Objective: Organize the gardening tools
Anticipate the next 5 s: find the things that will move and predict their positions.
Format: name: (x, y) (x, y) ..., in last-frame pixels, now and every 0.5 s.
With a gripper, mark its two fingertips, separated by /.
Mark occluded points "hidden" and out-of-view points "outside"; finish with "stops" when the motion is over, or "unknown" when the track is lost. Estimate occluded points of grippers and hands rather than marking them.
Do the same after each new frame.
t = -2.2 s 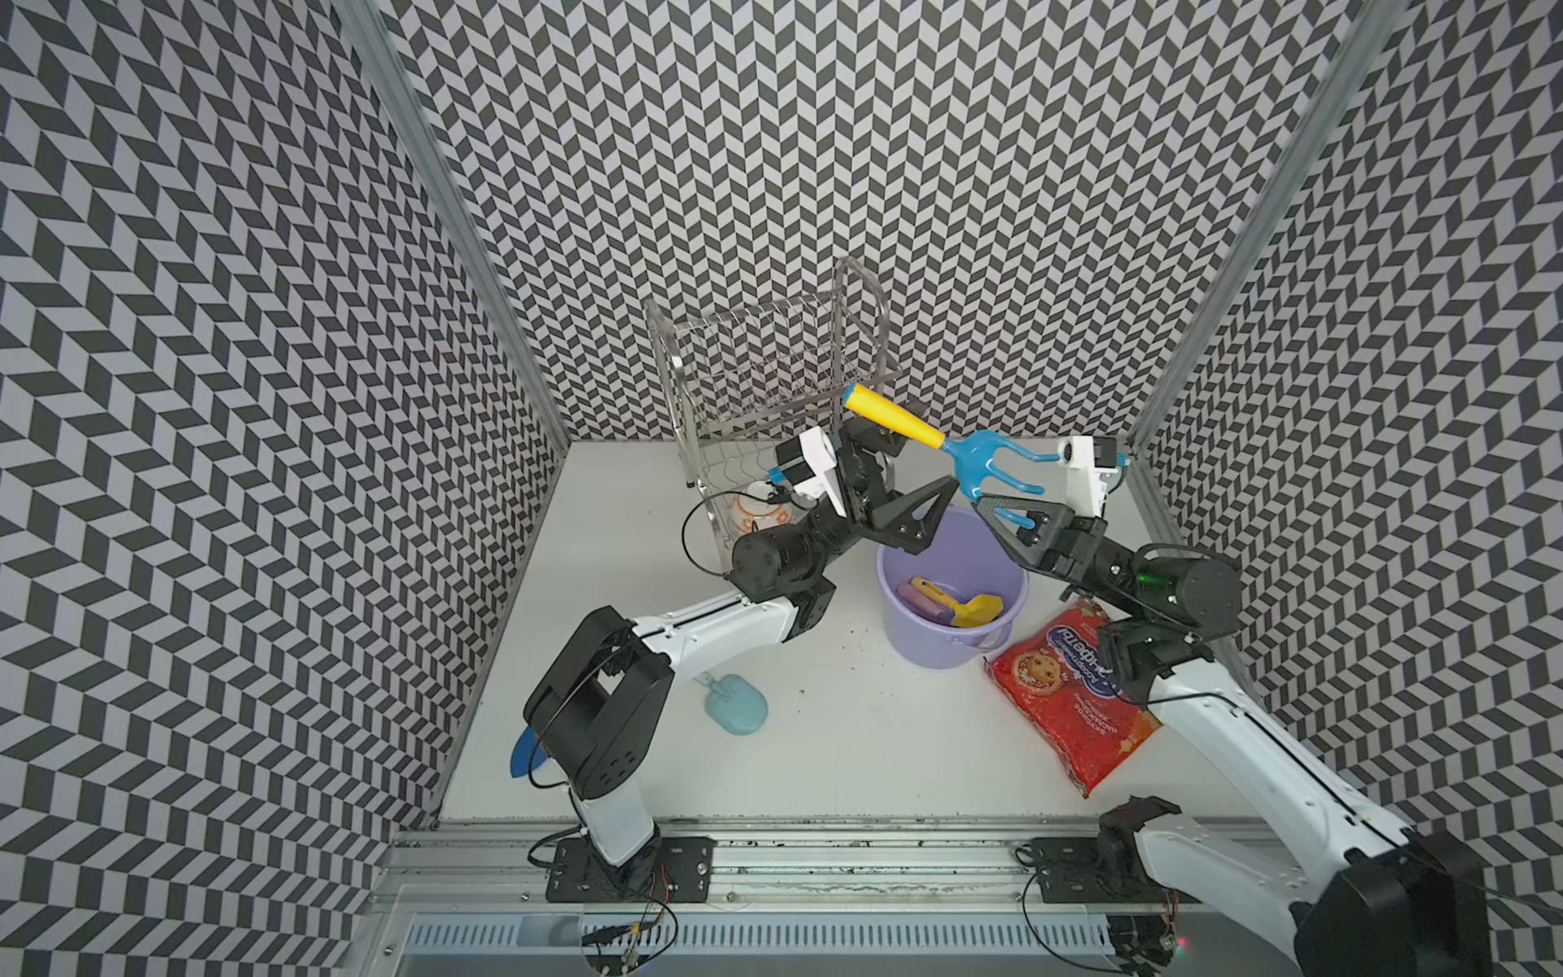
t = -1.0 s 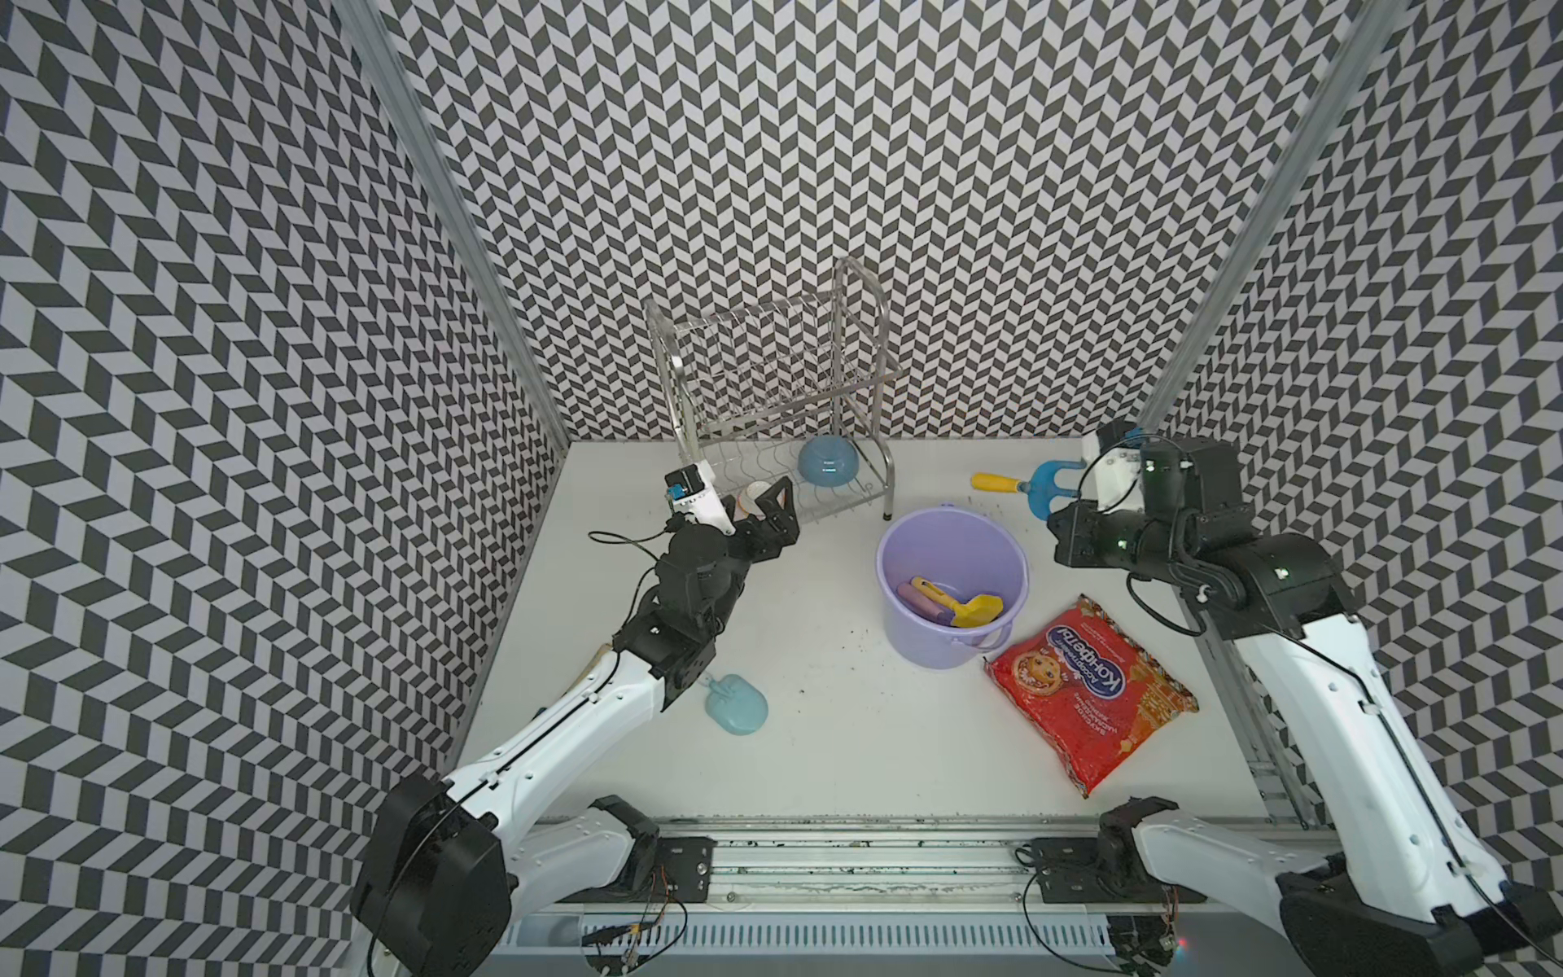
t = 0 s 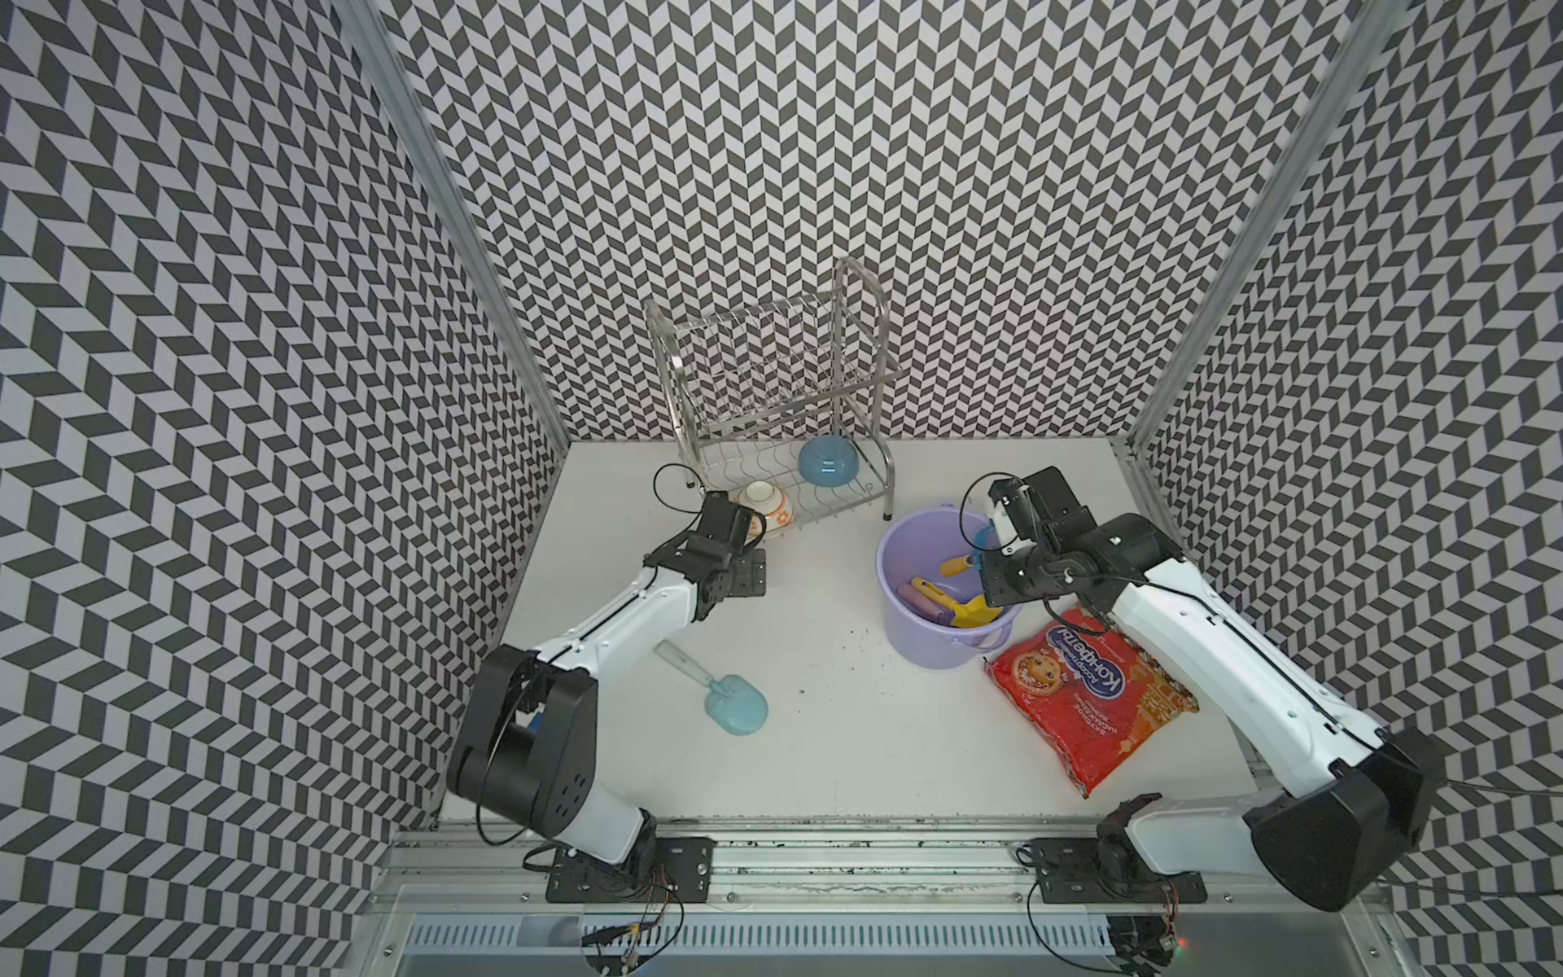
blue hand rake with yellow handle: (979, 552) (967, 569) (961, 582) (963, 590) stops
light blue trowel: (723, 694) (723, 694) (723, 694) (723, 694) (723, 694) (735, 691) (757, 664) (759, 650) (784, 555) (866, 519) (921, 525)
robot's left gripper: (694, 569)/(751, 569) (680, 587)/(721, 632) (666, 613)/(694, 669) (682, 620)/(706, 678) (674, 641)/(697, 700) (699, 635)/(716, 686) (727, 638)/(736, 662) (739, 651)/(741, 656) (745, 540)/(749, 545) (849, 531)/(853, 537) (896, 538)/(900, 544)
robot's right gripper: (993, 578)/(994, 578) (984, 581)/(987, 580) (975, 580)/(985, 577) (977, 573)/(989, 571) (981, 568)/(1000, 565) (982, 561)/(1002, 558) (983, 558)/(1003, 555) (985, 551)/(1006, 549) (969, 533)/(992, 531) (942, 520)/(961, 515) (929, 525)/(938, 522)

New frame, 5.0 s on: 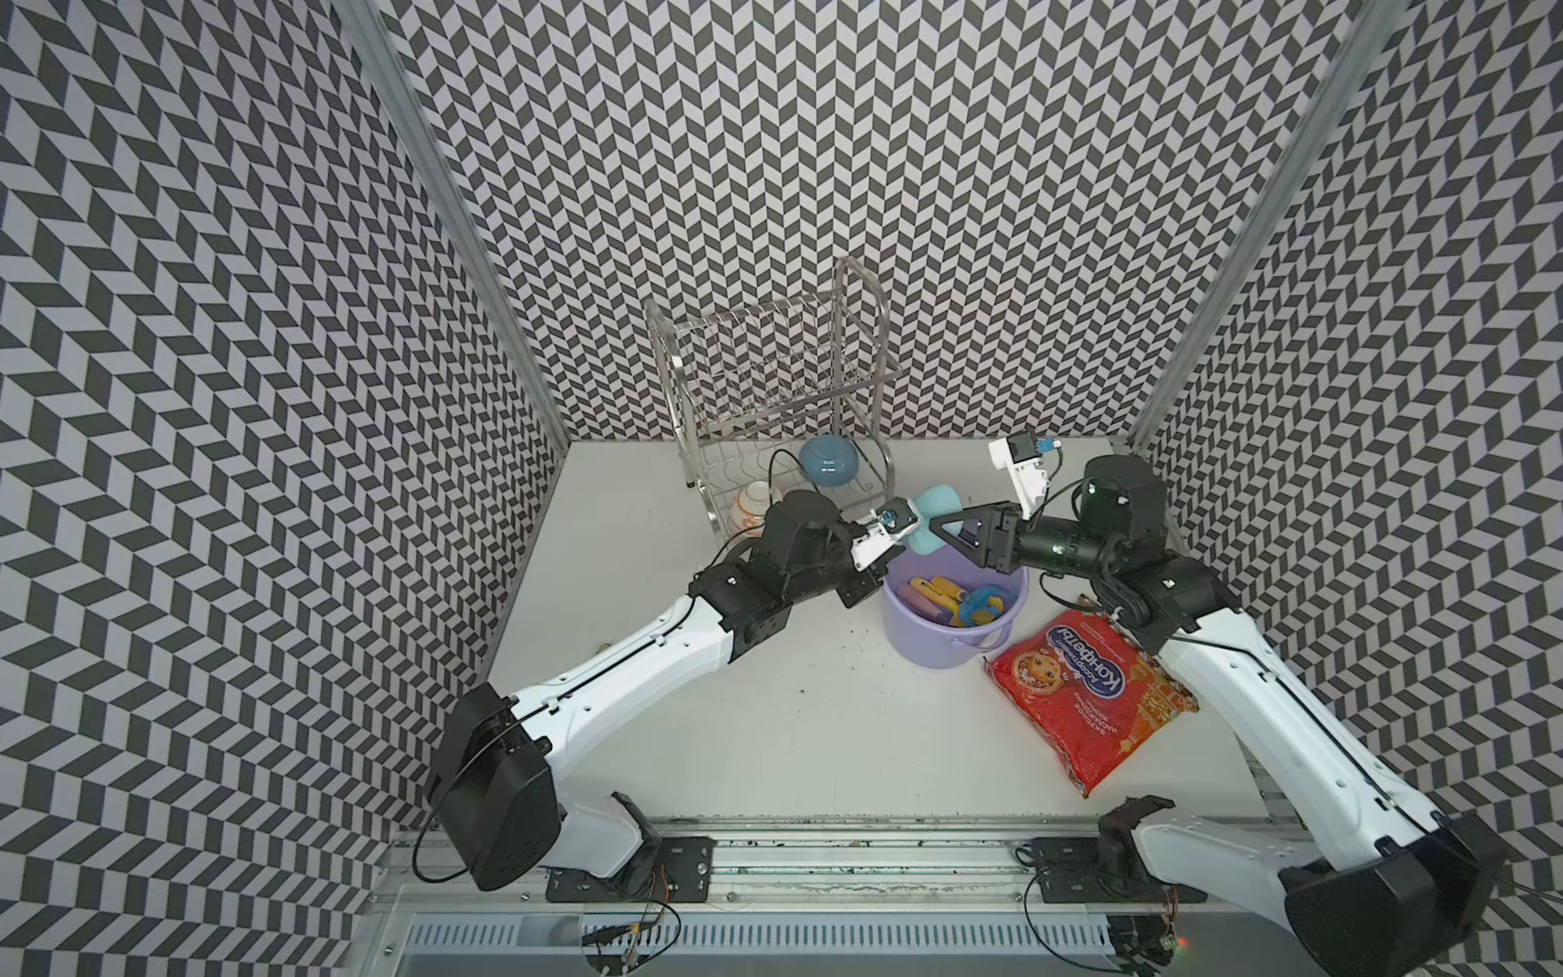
light blue trowel: (921, 525) (930, 518) (987, 513) (962, 535) (938, 558) (928, 567) stops
dark blue trowel with wooden handle: (557, 716) (557, 716) hidden hidden hidden hidden (555, 711) (551, 699) (561, 635) (574, 547) (656, 506)
robot's left gripper: (896, 538)/(900, 544) (868, 504)/(904, 548) (670, 542)/(732, 509) (603, 652)/(623, 588) (593, 683)/(586, 623) (581, 705)/(557, 652) (570, 702)/(549, 669) (567, 677)/(563, 673) (591, 640)/(590, 635) (609, 557)/(611, 552) (668, 505)/(672, 503)
robot's right gripper: (929, 525)/(938, 522) (939, 516)/(940, 515) (988, 511)/(990, 511) (986, 538)/(990, 537) (966, 542)/(997, 539) (964, 543)/(996, 540) (968, 540)/(997, 538) (986, 521)/(1016, 520) (989, 512)/(1019, 512) (980, 516)/(1010, 515) (972, 511)/(1001, 508)

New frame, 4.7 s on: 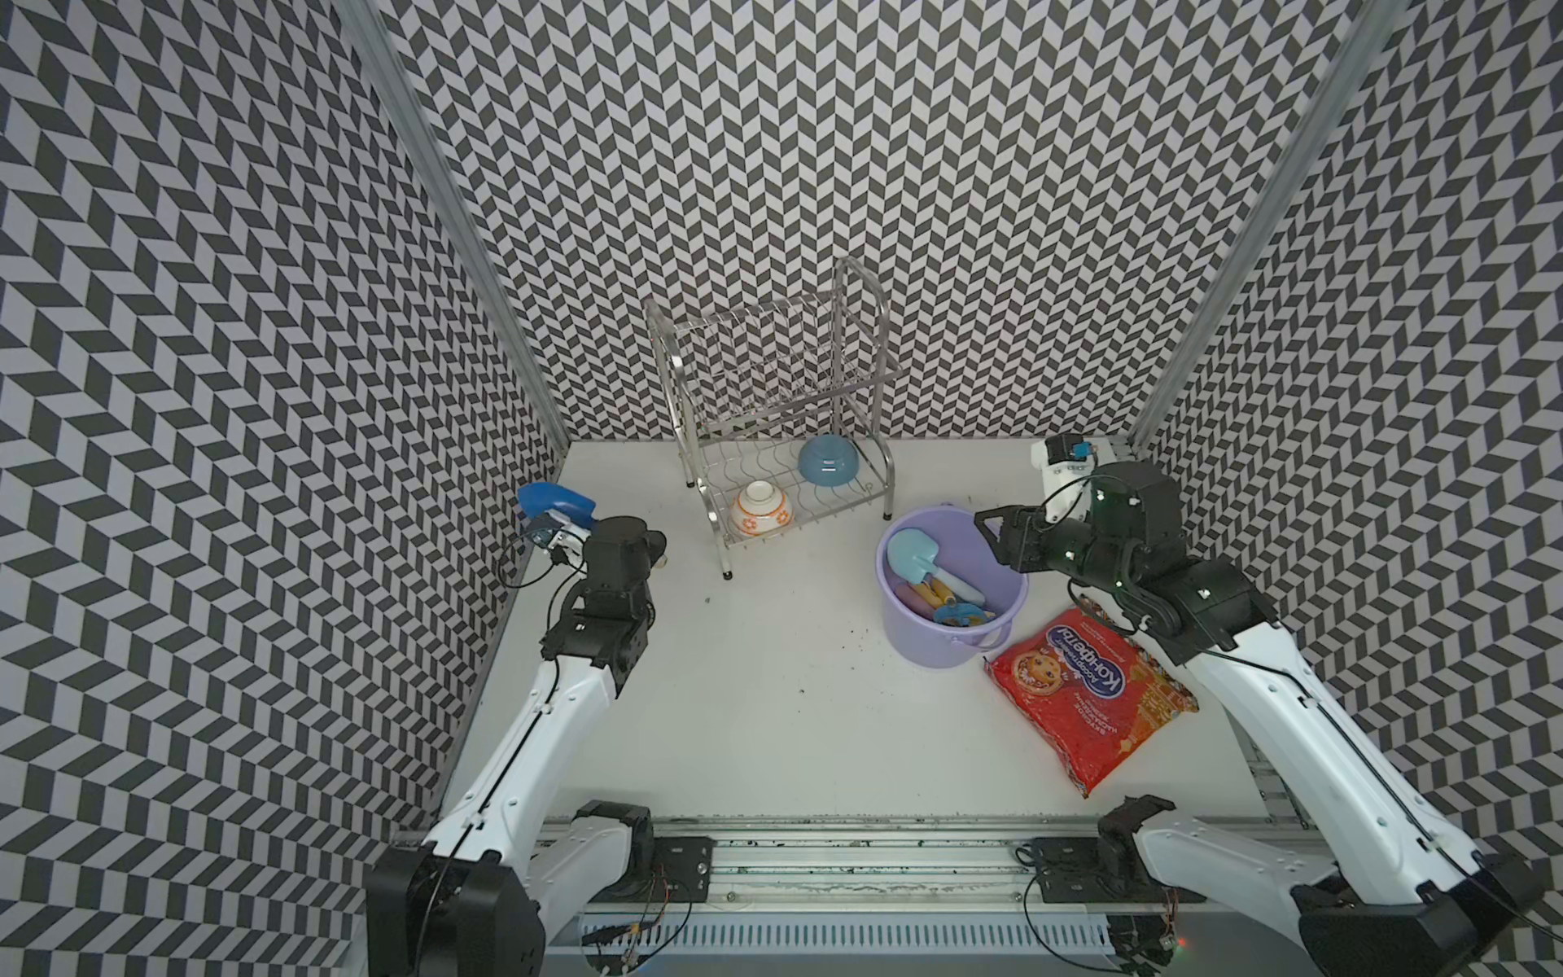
dark blue trowel with wooden handle: (576, 515) (709, 499) (827, 488) (882, 497) (938, 507) (1006, 494) (1009, 539) (991, 554) (989, 562) (994, 576) (955, 581)
robot's left gripper: (612, 537)/(615, 533) (725, 503)/(731, 502) (832, 526)/(837, 528) (908, 547)/(912, 552) (935, 555)/(939, 560) (847, 490)/(906, 538) (706, 514)/(773, 511) (644, 558)/(705, 529) (596, 576)/(653, 538) (578, 582)/(634, 541) (581, 584)/(641, 551)
robot's right gripper: (974, 518)/(1004, 517) (977, 498)/(1009, 494) (990, 483)/(1034, 472) (950, 502)/(977, 491) (951, 506)/(952, 506) (1007, 472)/(1009, 472) (1011, 528)/(1013, 528) (990, 535)/(992, 535) (986, 524)/(1008, 524) (997, 501)/(1062, 506) (1108, 480)/(1177, 512)

